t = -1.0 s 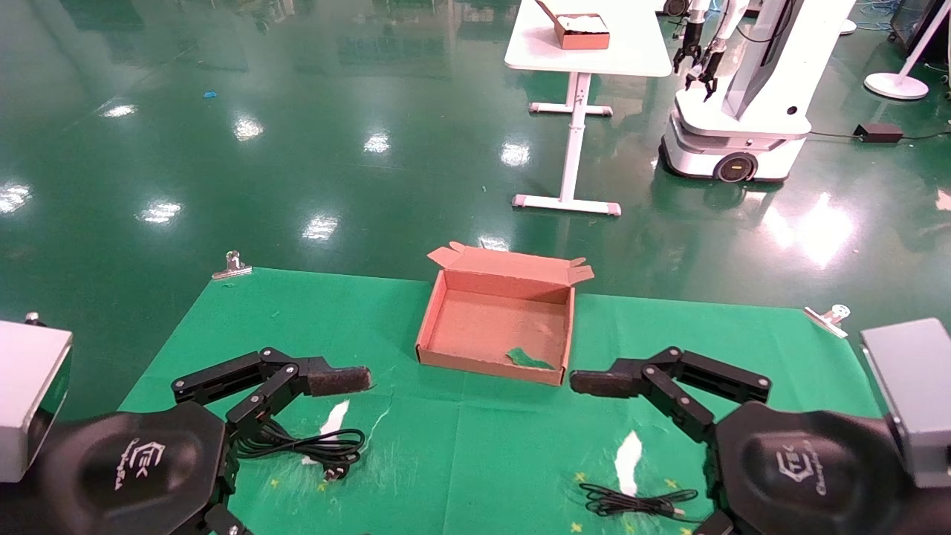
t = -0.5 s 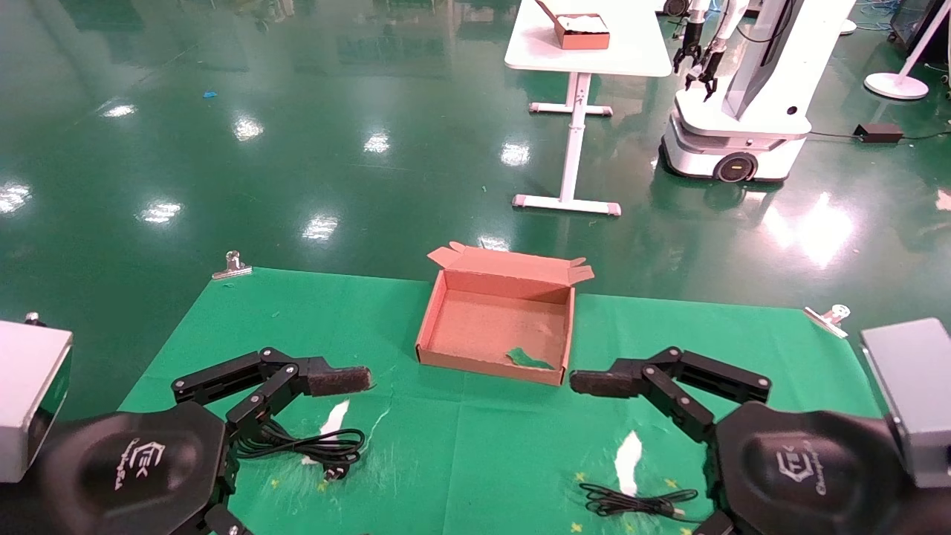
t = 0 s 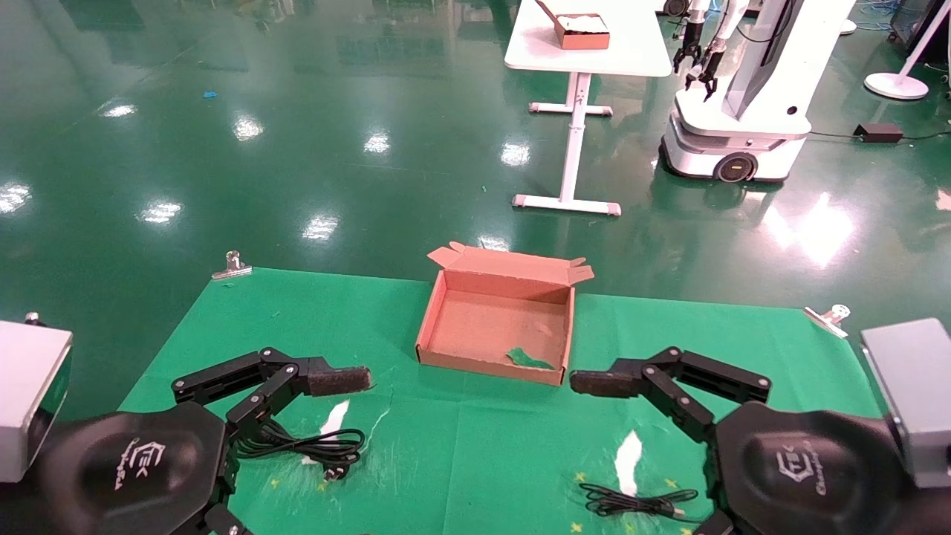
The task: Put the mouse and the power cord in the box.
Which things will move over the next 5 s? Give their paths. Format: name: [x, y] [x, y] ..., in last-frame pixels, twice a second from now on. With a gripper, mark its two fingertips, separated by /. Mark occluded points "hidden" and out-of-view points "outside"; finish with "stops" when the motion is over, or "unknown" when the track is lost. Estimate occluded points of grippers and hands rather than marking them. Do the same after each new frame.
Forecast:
black bundled power cord: [300, 447] [300, 447] [300, 447] [300, 447] [300, 447] [300, 447] [300, 449] [302, 456] [317, 421] [379, 228] [406, 138]
black wired mouse: [695, 499] [695, 499] [695, 499] [695, 499] [695, 499] [695, 499] [693, 496] [697, 485] [697, 451] [583, 356] [522, 320]
robot's left gripper: [358, 531]/[357, 399] outside/[371, 450] [316, 525]/[335, 453] [301, 476]/[317, 417] [289, 480]/[306, 422] [290, 477]/[306, 423] [296, 470]/[307, 432] [302, 459]/[306, 444] [339, 421]/[339, 413] [421, 213]/[417, 206] [409, 160]/[406, 152]
robot's right gripper: [580, 512]/[588, 384] outside/[609, 437] outside/[663, 462] [656, 504]/[649, 441] [648, 506]/[641, 443] [647, 504]/[641, 446] [641, 494]/[637, 455] [639, 480]/[637, 465] [664, 379]/[665, 374] [578, 231]/[580, 226] [514, 291]/[516, 287]

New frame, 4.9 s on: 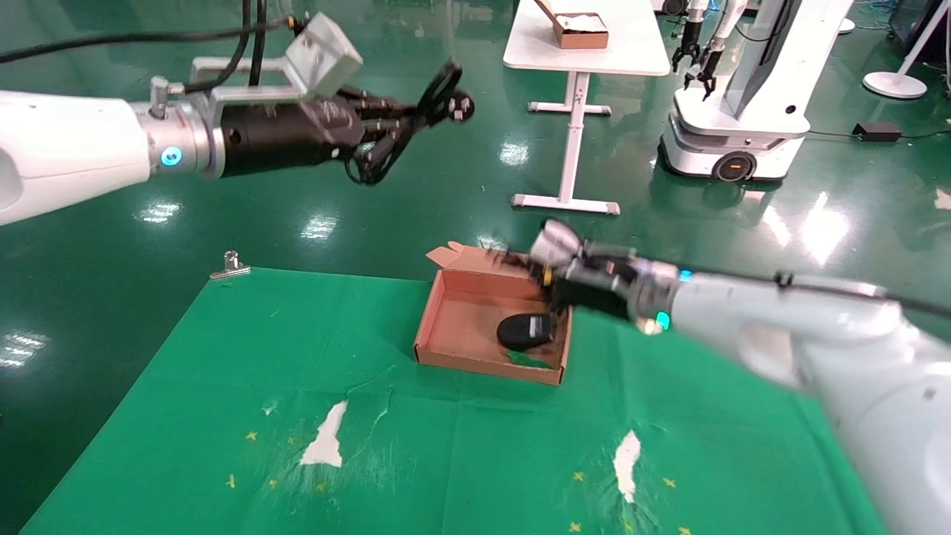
black bundled power cord: [410, 123] [399, 188] [435, 219] [475, 256] [516, 294] [513, 349] stops
robot's left gripper: [415, 152]/[411, 144] [402, 196]/[399, 188] [452, 233]/[449, 226] [503, 303]/[502, 296] [522, 303]/[521, 296] [531, 308]/[529, 296] [535, 348]/[524, 315] [514, 378]/[492, 321] [461, 413]/[438, 334] [377, 504]/[371, 383] outside/[350, 407]
robot's right gripper: [521, 276]/[523, 273] [508, 288]/[511, 283] [572, 170]/[585, 154] [693, 74]/[731, 20] [752, 126]/[797, 50] [753, 107]/[807, 25] [701, 168]/[745, 89] [649, 253]/[682, 173] [609, 355]/[632, 262] [583, 482]/[594, 362] [579, 524]/[586, 392]

